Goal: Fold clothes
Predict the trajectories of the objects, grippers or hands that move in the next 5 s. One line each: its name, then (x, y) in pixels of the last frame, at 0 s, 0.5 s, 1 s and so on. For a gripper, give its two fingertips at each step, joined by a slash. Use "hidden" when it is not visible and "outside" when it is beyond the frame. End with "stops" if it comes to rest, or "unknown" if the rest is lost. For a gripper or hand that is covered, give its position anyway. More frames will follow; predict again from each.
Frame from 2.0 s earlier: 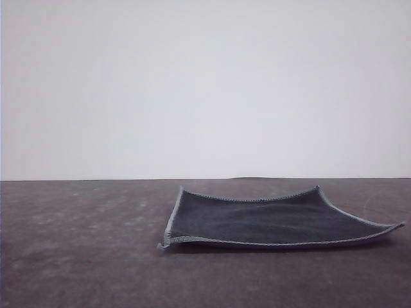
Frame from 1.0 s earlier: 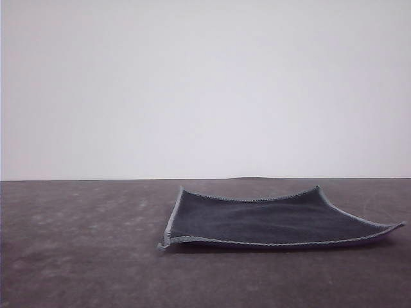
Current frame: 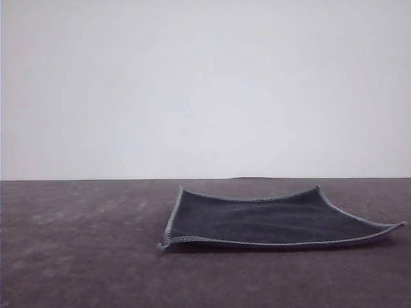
robot's left gripper: outside (90, 107)/(91, 107) (101, 139)/(117, 126) (118, 150)/(139, 132) (160, 184)/(178, 167) (181, 203)/(199, 185) (195, 199)/(203, 191) (202, 196)/(202, 196) (197, 198)/(198, 198) (190, 203)/(192, 198) (192, 211)/(198, 200)
robot's right gripper: outside (384, 114)/(384, 114) (358, 125)/(389, 137) (337, 132)/(367, 149) (308, 156)/(332, 174) (302, 183)/(326, 201) (301, 194)/(305, 198) (307, 191)/(307, 191) (325, 182)/(325, 182) (337, 182)/(337, 183) (345, 179)/(347, 182)

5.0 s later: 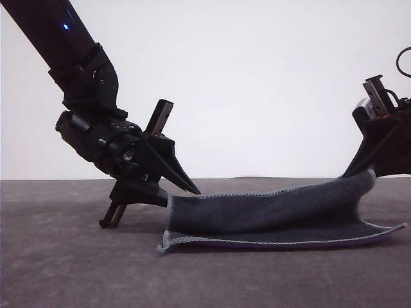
purple and grey cloth: (277, 219) (280, 224) (281, 227) (281, 227) (281, 227) (282, 227) (283, 226) (281, 224) (249, 217) (227, 216) (222, 219)
robot's left gripper: (192, 211)/(198, 200) (185, 216)/(197, 192) (177, 151)/(188, 129) (95, 150)/(112, 147) (50, 68)/(69, 67) outside outside/(0, 83) outside/(3, 83) outside/(10, 82) stops
robot's right gripper: (345, 179)/(347, 182) (339, 157)/(364, 198) (345, 95)/(367, 131) (394, 32)/outside (388, 142)/outside (367, 189)/(402, 225) (342, 206)/(352, 219) (335, 205)/(335, 205) (252, 184)/(252, 184) (206, 185)/(206, 185) (195, 173)/(209, 196)

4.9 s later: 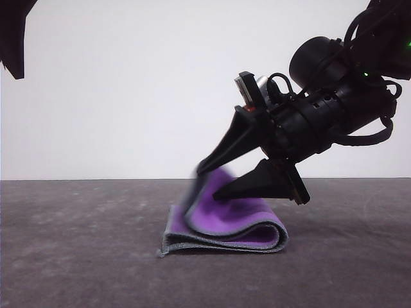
robot's left gripper: outside/(10, 82) outside/(10, 82) (8, 80)/(28, 77) (38, 70)/(57, 66) (45, 69)/(46, 69) (45, 69)/(46, 69) (22, 38)/(23, 38) outside outside outside outside
robot's right gripper: (195, 173)/(209, 195) (189, 150)/(205, 184) (281, 100)/(299, 127) (384, 130)/outside (399, 133)/(400, 134) stops

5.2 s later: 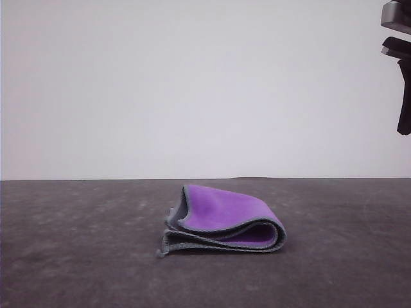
robot's right gripper: (398, 132)/(398, 132) (397, 132)/(398, 132) outside outside outside outside stops

